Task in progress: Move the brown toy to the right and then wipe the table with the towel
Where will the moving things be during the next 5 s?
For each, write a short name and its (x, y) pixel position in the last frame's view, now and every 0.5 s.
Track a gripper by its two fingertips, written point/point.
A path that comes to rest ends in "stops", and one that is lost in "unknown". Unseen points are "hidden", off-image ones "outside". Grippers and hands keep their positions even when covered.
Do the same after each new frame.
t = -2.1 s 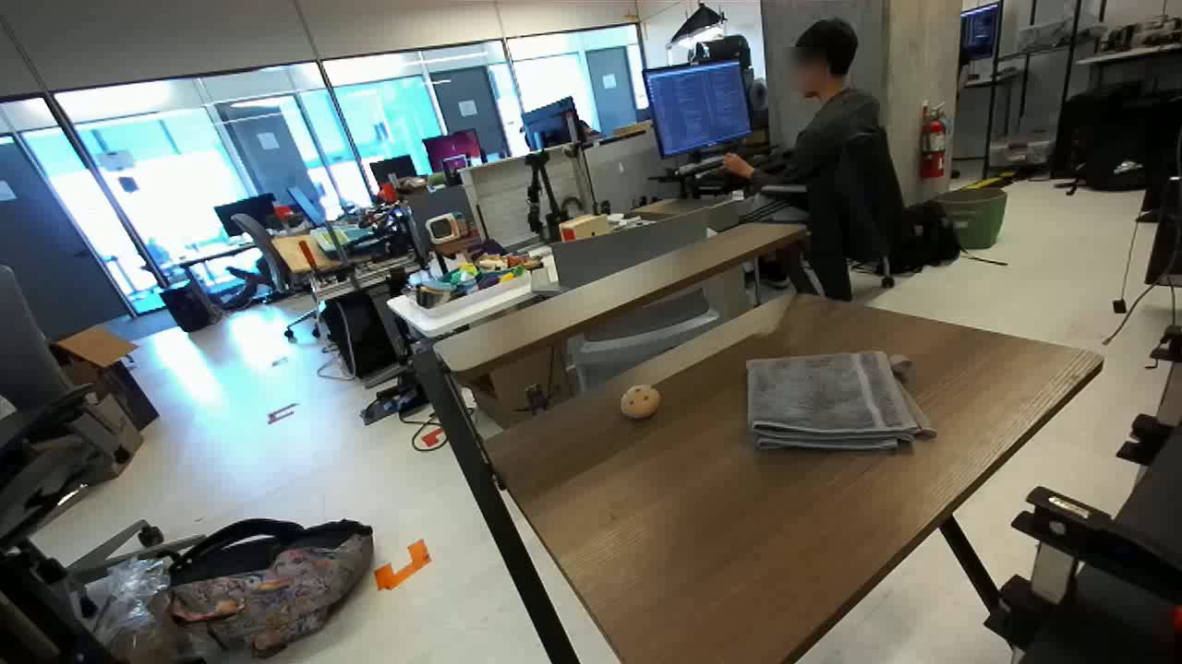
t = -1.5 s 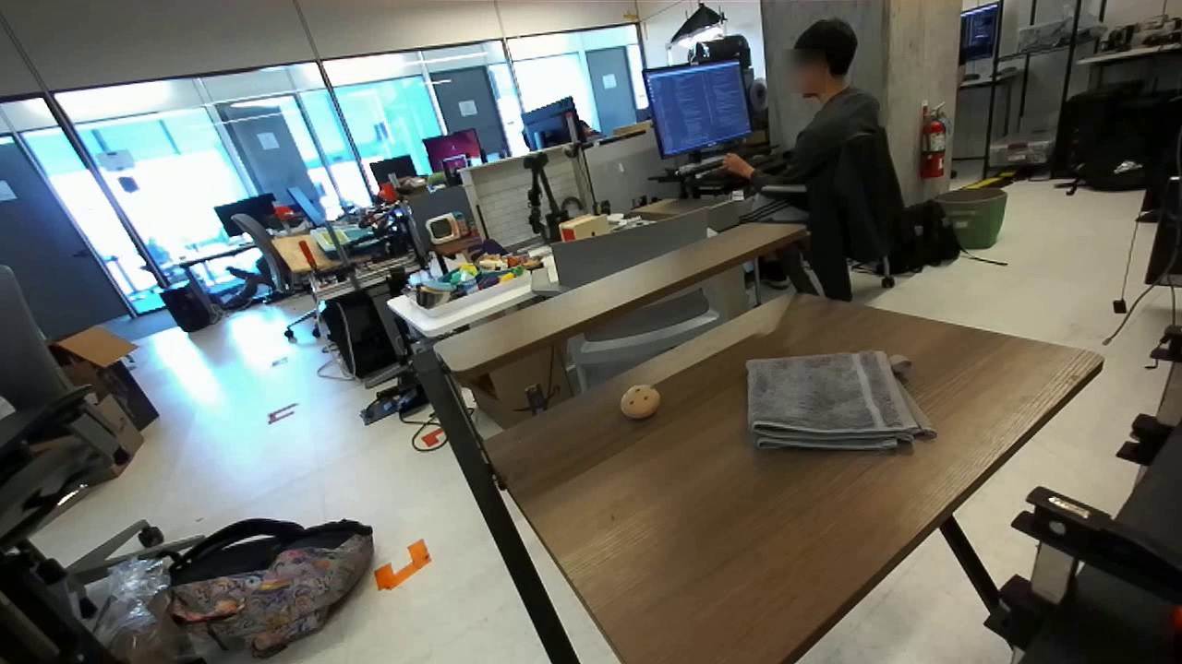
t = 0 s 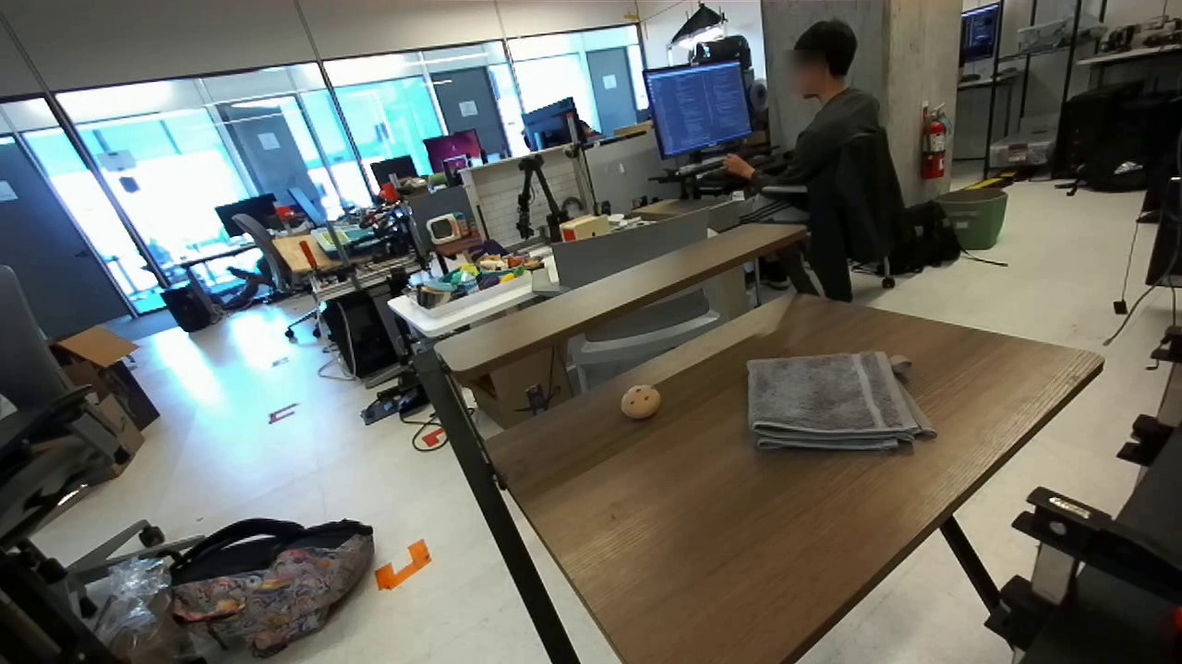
gripper: outside outside (874, 88)/(780, 104) (841, 97)/(750, 114) (767, 234)/(690, 254) (759, 262)/(684, 282) (740, 296)/(669, 309) (725, 363)/(655, 375) (699, 372)/(633, 375) (705, 391)/(649, 390) (655, 400)/(620, 395)

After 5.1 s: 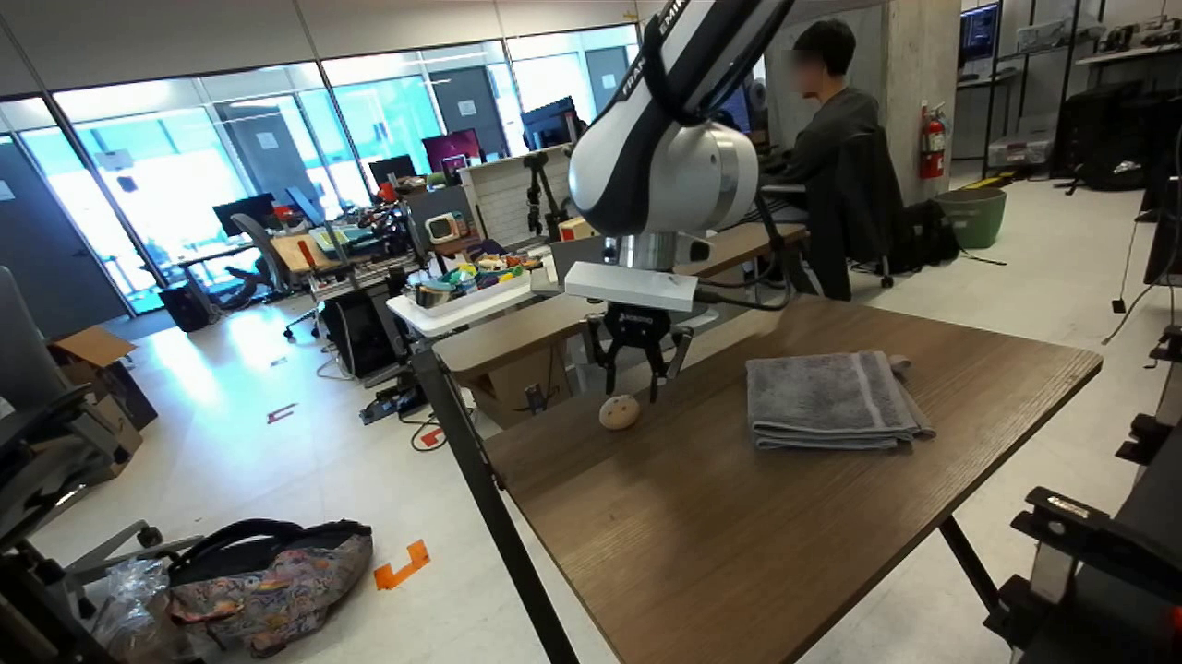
brown plush toy: (619, 413) (620, 412) (622, 411) (624, 412) (614, 421) (588, 436) stops
gripper: (651, 399)/(611, 392) (638, 389)/(575, 377) (645, 401)/(582, 389) (663, 406)/(627, 399) (656, 400)/(632, 396) (605, 438)/(540, 430) (639, 414)/(573, 406) (692, 383)/(630, 378) (695, 380)/(633, 376) (618, 413)/(553, 408) (614, 420)/(547, 416)

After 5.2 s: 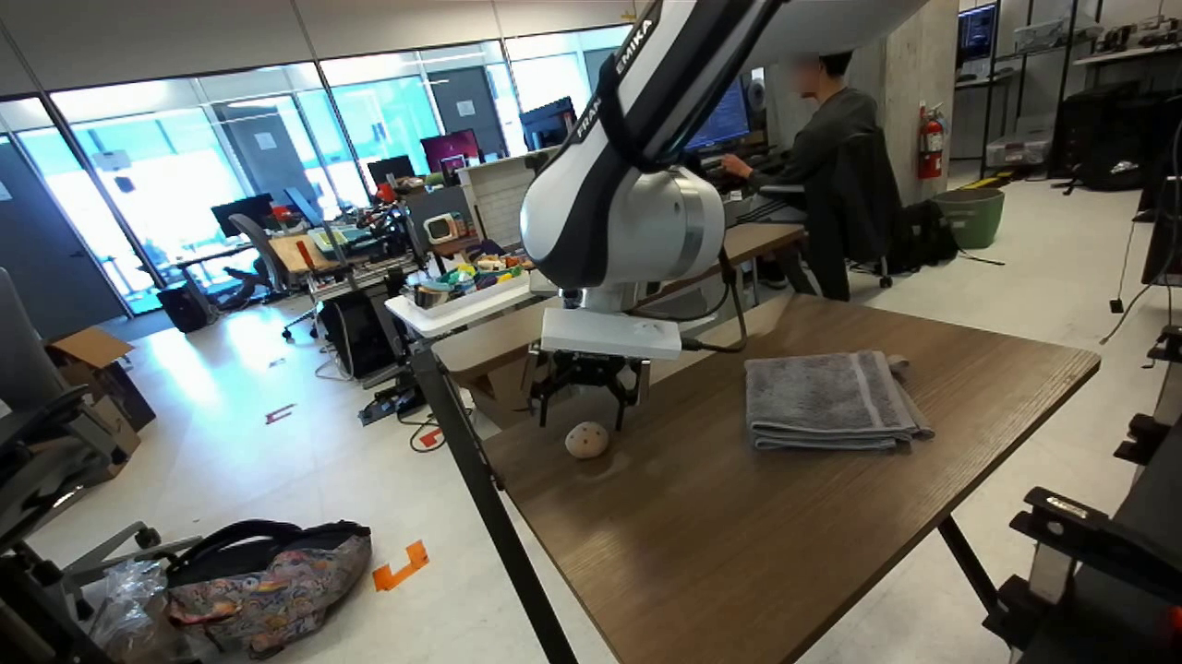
brown plush toy: (587, 441) (613, 407) (639, 373) (670, 339) (778, 321) (795, 319) (798, 319) (813, 324) (815, 325) hidden hidden
gripper: (614, 427)/(547, 423) (617, 446)/(561, 446) (606, 439)/(590, 439) (669, 355)/(663, 354) (777, 328)/(772, 328) (804, 332)/(789, 329) (816, 309)/(769, 299) (773, 314)/(710, 300) (820, 358)/(743, 352) (819, 424)/(743, 423) (806, 447)/(732, 451)

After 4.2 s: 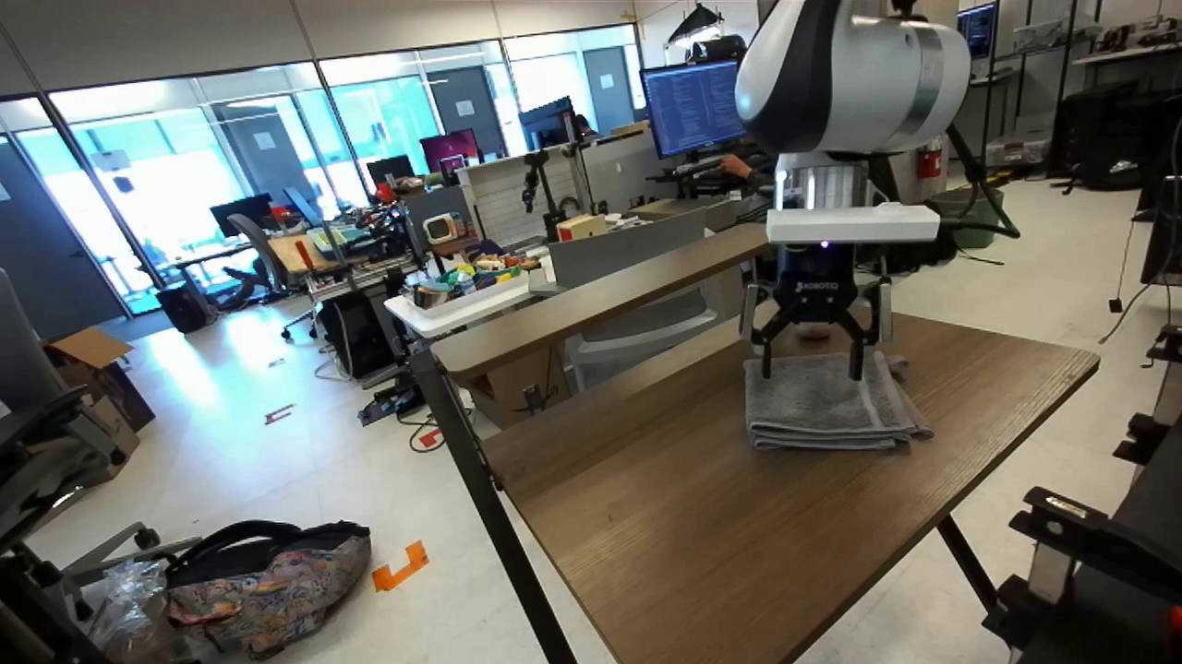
folded grey towel: (833, 400) (822, 404) (811, 408) (750, 423) (689, 438) (665, 444) (668, 442) (676, 435) (670, 426) (652, 416) (653, 432)
gripper: (852, 378)/(771, 378) (809, 448)/(734, 451) (805, 446)/(730, 450) (702, 475)/(627, 466) (656, 477)/(581, 466) (647, 403)/(573, 390) (705, 428)/(634, 426) (709, 445)/(638, 444) (753, 407)/(691, 400) (736, 399)/(678, 386) (629, 469)/(560, 458)

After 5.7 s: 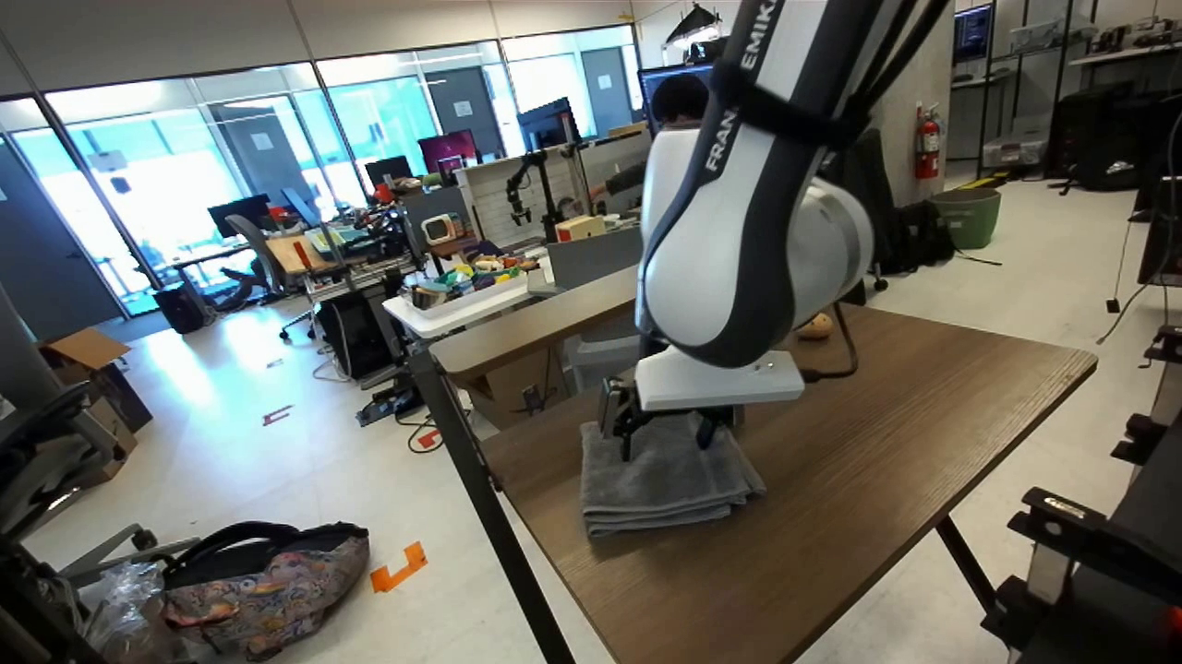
folded grey towel: (667, 469) (679, 464) (690, 460) (698, 457) (698, 457) (701, 457) (690, 496) (711, 524) (792, 482) (821, 452) (839, 442)
gripper: (702, 446)/(630, 454) (789, 434)/(717, 446) (774, 459)/(699, 479) (701, 395)/(624, 408) (733, 437)/(660, 460) (734, 435)/(661, 458) (727, 496)/(654, 529) (751, 517)/(680, 564) (844, 470)/(771, 509) (855, 448)/(780, 480) (862, 444)/(786, 473)

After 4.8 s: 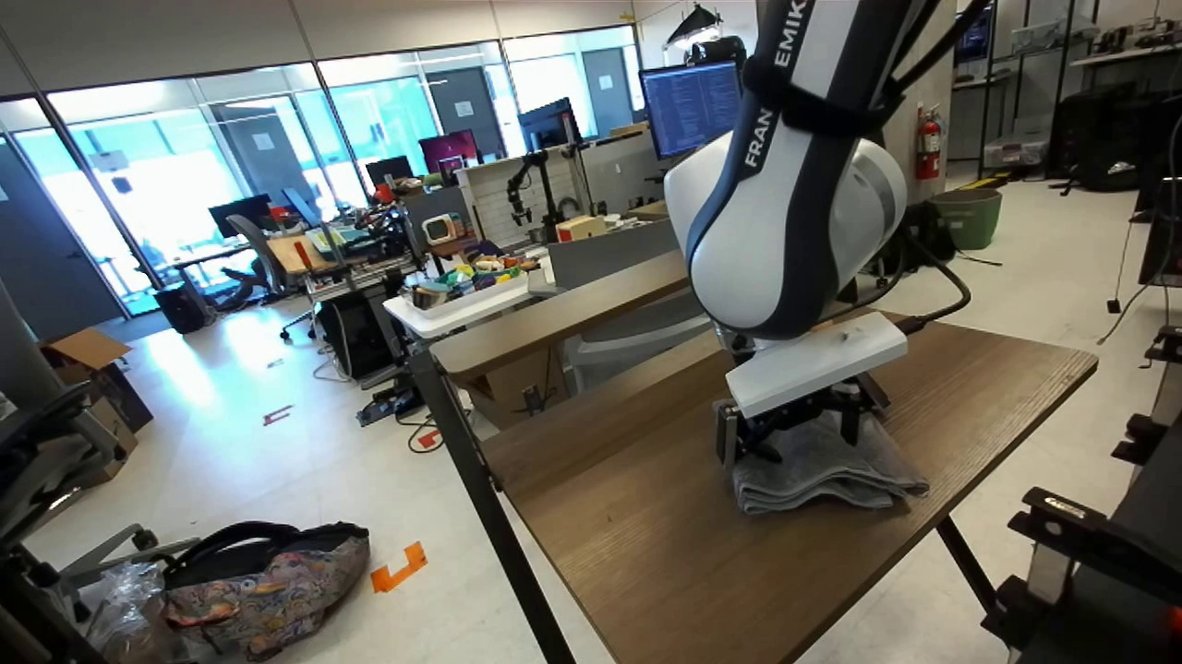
folded grey towel: (820, 452) (868, 428) (916, 404) (954, 382) (854, 390) (754, 398) (654, 453) (685, 426) (755, 396) (773, 446) (794, 489)
gripper: (854, 447)/(779, 479) (920, 416)/(840, 440) (1017, 376)/(930, 390) (987, 390)/(902, 405) (822, 441)/(744, 441) (773, 407)/(713, 395) (687, 462)/(620, 448) (701, 454)/(635, 439) (791, 406)/(729, 396) (809, 471)/(728, 476) (876, 467)/(792, 492)

